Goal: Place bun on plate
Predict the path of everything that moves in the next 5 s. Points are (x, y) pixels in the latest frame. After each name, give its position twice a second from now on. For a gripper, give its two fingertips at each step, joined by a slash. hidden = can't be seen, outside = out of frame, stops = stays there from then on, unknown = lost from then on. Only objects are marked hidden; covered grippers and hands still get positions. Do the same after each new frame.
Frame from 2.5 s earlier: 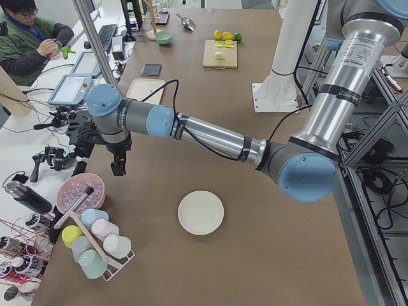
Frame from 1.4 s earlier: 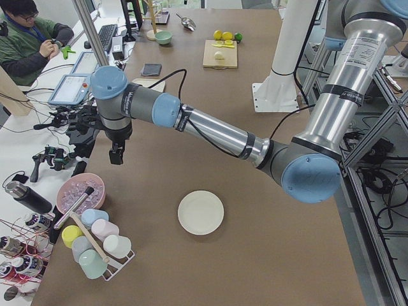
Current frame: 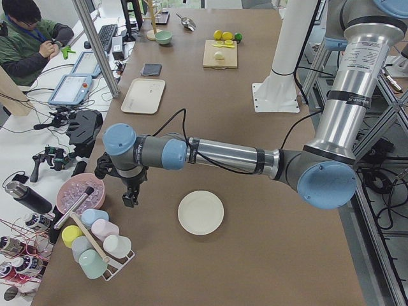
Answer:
round cream plate: (201, 212) (201, 212) (201, 212) (201, 212) (201, 212) (200, 210) (198, 207) (193, 200) (172, 174) (155, 145) (162, 106)
robot's left gripper: (136, 203)/(144, 181) (157, 225)/(166, 202) (169, 235)/(179, 215) (177, 239)/(188, 220) (181, 234)/(191, 219) (182, 232)/(192, 218) (186, 226)/(190, 221) (181, 220)/(182, 219) (156, 197)/(157, 196) (144, 159)/(144, 158) (154, 119)/(154, 119)

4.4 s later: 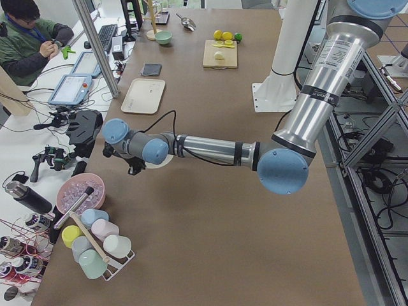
round cream plate: (154, 152) (161, 113) (172, 96) (186, 91) (200, 85) (200, 88) (198, 92) stops
robot's left gripper: (144, 168)/(144, 167) (151, 125)/(151, 124) (166, 108)/(167, 107) (186, 100)/(186, 99) (200, 96)/(200, 96) (199, 100)/(199, 99) (194, 104)/(196, 94) (175, 105)/(178, 90) (162, 114)/(166, 98) (156, 120)/(161, 104) (153, 121)/(157, 105)
robot's right gripper: (185, 6)/(185, 1) (184, 8)/(184, 3) (181, 10)/(181, 5) (180, 10)/(180, 5) (180, 10)/(180, 5) (180, 12)/(180, 7) (179, 13)/(178, 8) (178, 18)/(178, 13) (181, 22)/(182, 18) (186, 31)/(188, 27) (200, 41)/(201, 35)

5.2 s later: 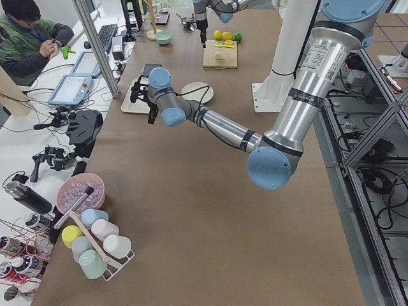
pale yellow bun: (219, 55) (219, 55) (219, 55) (219, 55) (210, 51) (205, 59) (200, 68) (196, 78) (196, 88) (197, 94) (199, 99)
robot's left gripper: (151, 121)/(156, 105) (149, 122)/(154, 105) (148, 121)/(152, 105) (148, 123)/(153, 107) (149, 123)/(154, 106) (150, 123)/(154, 107) (150, 124)/(155, 107) (150, 124)/(155, 108) (150, 126)/(155, 110) (150, 125)/(154, 109) (149, 129)/(152, 112)
robot's right gripper: (205, 47)/(206, 41) (215, 55)/(215, 48) (219, 58)/(218, 51) (218, 57)/(218, 54) (210, 51)/(210, 50) (198, 54)/(198, 53) (192, 67)/(192, 67) (194, 78)/(194, 78) (197, 82)/(195, 78) (198, 80)/(195, 75) (190, 68)/(189, 63)

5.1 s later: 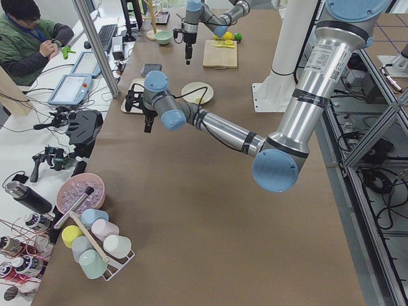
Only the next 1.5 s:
robot's left gripper: (147, 131)/(150, 114) (117, 156)/(124, 138) (101, 183)/(107, 161) (103, 200)/(105, 176)
robot's right gripper: (187, 64)/(186, 59) (175, 39)/(173, 34) (168, 19)/(166, 14) (171, 9)/(169, 4)

